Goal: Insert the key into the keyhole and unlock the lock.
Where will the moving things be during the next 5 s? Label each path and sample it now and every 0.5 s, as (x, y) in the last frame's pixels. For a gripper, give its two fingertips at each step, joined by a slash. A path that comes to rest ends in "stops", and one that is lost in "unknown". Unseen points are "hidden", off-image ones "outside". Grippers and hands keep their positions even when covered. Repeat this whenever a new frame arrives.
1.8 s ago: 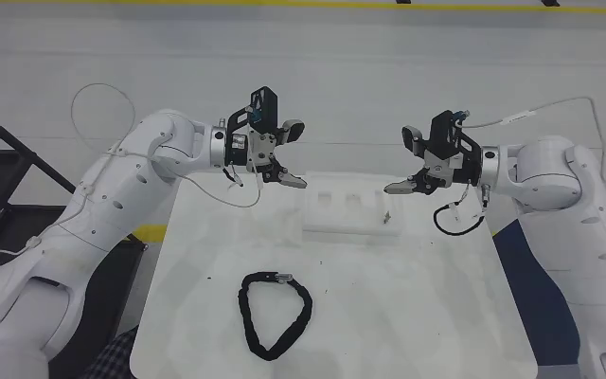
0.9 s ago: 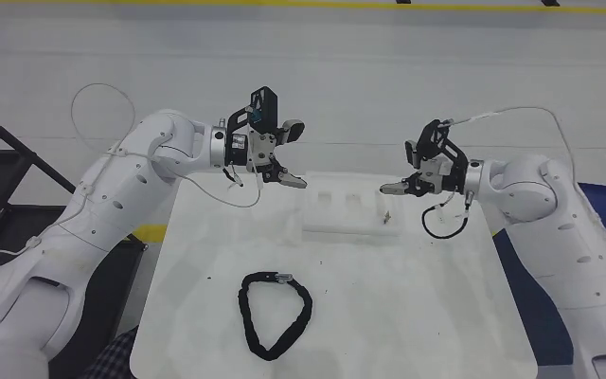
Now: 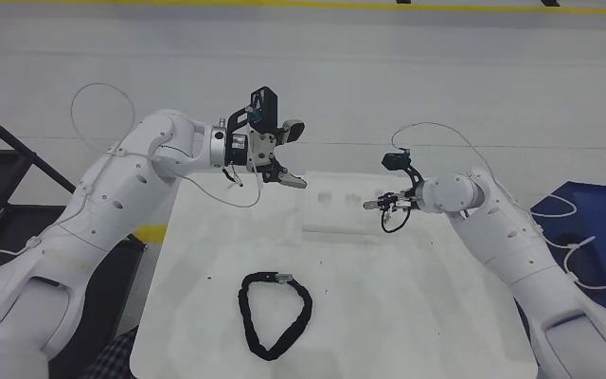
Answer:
small metal key: (387, 218) (387, 218) (387, 218) (387, 218) (387, 218) (385, 218) (384, 213) (376, 208) (375, 206) (383, 205) (391, 204)
robot's right gripper: (362, 206)/(398, 201) (359, 210)/(395, 209) (357, 216)/(394, 211) (355, 221)/(392, 213) (364, 221)/(392, 217) (374, 223)/(389, 221) (382, 218)/(382, 218) (374, 206)/(374, 206) (372, 208)/(372, 208) (392, 204)/(392, 204) (393, 204)/(393, 204)

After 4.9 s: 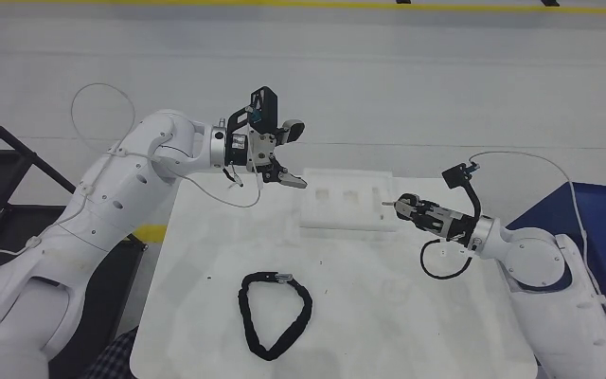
small metal key: (391, 204) (391, 204) (391, 204) (391, 204) (391, 204) (391, 204) (391, 204) (391, 204) (391, 204) (391, 204) (388, 216)
black chain lock: (275, 314) (275, 314) (275, 314) (275, 314) (275, 314) (275, 314) (275, 314) (275, 314) (275, 314) (276, 312) (291, 294)
robot's left gripper: (302, 127)/(305, 188) (292, 153)/(296, 210) (286, 195)/(284, 248) (286, 223)/(278, 275) (285, 229)/(276, 280) (289, 230)/(280, 282) (278, 246)/(264, 300) (285, 252)/(270, 303) (288, 259)/(273, 303) (288, 277)/(288, 278) (302, 263)/(302, 265)

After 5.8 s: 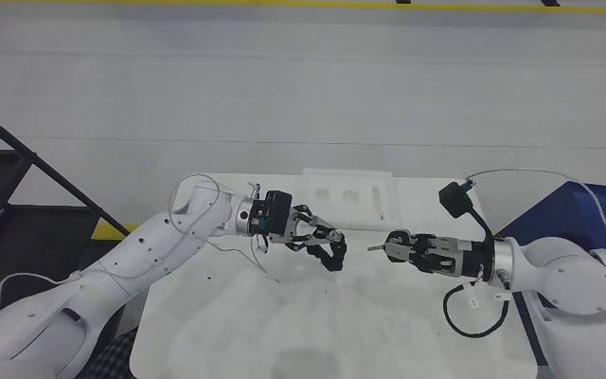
small metal key: (381, 247) (380, 245) (380, 242) (381, 237) (388, 226) stops
black chain lock: (328, 250) (335, 246) (343, 242) (351, 239) (359, 240) stops
robot's left gripper: (336, 234)/(336, 236) (361, 219)/(361, 221) (361, 220)/(360, 222) (365, 218)/(365, 220) (377, 221)/(377, 223) (379, 217)/(379, 219) (379, 217)/(379, 218) (379, 217)/(379, 219) stops
robot's right gripper: (382, 247)/(382, 247) (389, 227)/(389, 227) (389, 227)/(389, 227) (384, 239)/(384, 238) (387, 225)/(388, 225) (386, 222)/(387, 222) (387, 221)/(388, 221) (387, 225)/(387, 225) stops

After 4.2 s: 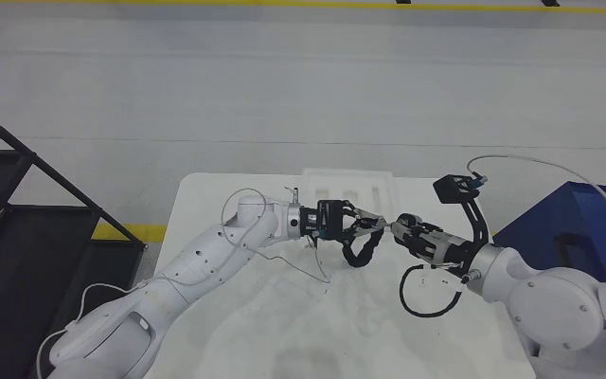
small metal key: (392, 225) (391, 225) (391, 225) (389, 225) (384, 225) (378, 221) (378, 212) stops
black chain lock: (362, 243) (361, 242) (361, 242) (361, 243) (362, 244) (361, 243) (353, 243) stops
robot's left gripper: (380, 221)/(380, 223) (380, 219)/(380, 221) (381, 221)/(381, 223) (381, 221)/(381, 223) (383, 224)/(383, 226) (382, 223)/(382, 225) (367, 215)/(367, 217) (365, 207)/(365, 208) (366, 216)/(366, 218) stops
robot's right gripper: (389, 225)/(390, 225) (388, 226)/(389, 226) (387, 227)/(388, 227) (385, 226)/(386, 226) (382, 226)/(382, 226) (368, 225)/(390, 221) (359, 265)/(402, 221) (357, 271)/(398, 226) (371, 271)/(403, 204) (364, 280)/(386, 211) (362, 285)/(382, 215)

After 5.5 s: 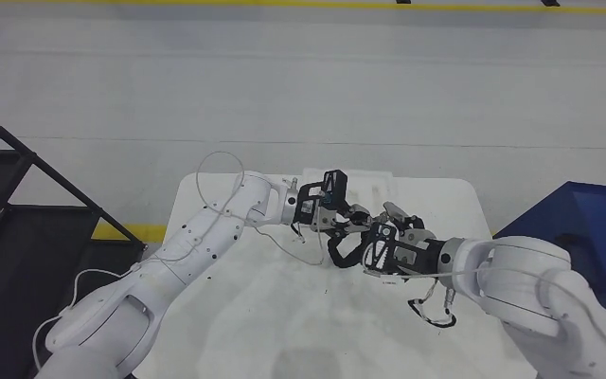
small metal key: (382, 218) (379, 225) (376, 230) (376, 231) (376, 232) (377, 231) (378, 227) (378, 224) (378, 222) (363, 217) (338, 240)
black chain lock: (348, 240) (347, 243) (346, 245) (347, 247) (348, 247) (351, 249) (353, 248) (354, 247) (357, 247) (361, 244) (349, 264)
robot's left gripper: (370, 222)/(370, 224) (368, 228)/(368, 230) (367, 229)/(367, 231) (368, 232)/(368, 234) (370, 232)/(370, 233) (372, 233)/(372, 235) (369, 228)/(369, 230) (373, 225)/(373, 227) (375, 224)/(374, 226) (356, 218)/(356, 220) (330, 240)/(330, 241)
robot's right gripper: (365, 278)/(386, 208) (371, 259)/(386, 207) (374, 235)/(378, 221) (374, 233)/(374, 232) (367, 232)/(368, 231) (370, 231)/(370, 230) (368, 249)/(400, 206) (364, 266)/(387, 213) (358, 243)/(364, 228) (379, 235)/(380, 233) (367, 259)/(381, 232)

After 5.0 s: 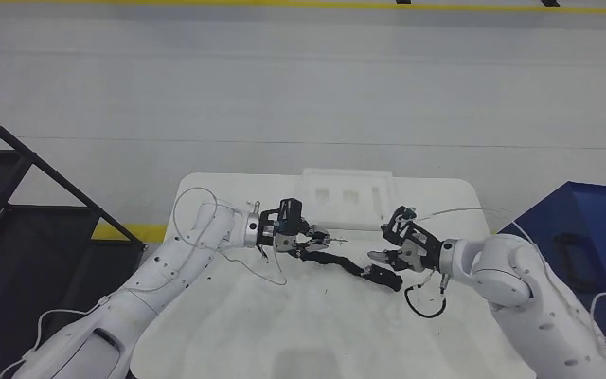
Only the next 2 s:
small metal key: (338, 240) (340, 257) (351, 291) (354, 304) (353, 309)
black chain lock: (349, 264) (349, 269) (346, 282) stops
robot's left gripper: (330, 240)/(330, 241) (333, 258)/(333, 260) (336, 215)/(328, 267) (327, 157)/(318, 224) (314, 108)/(314, 172)
robot's right gripper: (367, 259)/(381, 232) (376, 267)/(400, 211) (377, 267)/(396, 211) (388, 231)/(397, 170) (397, 189)/(403, 131)

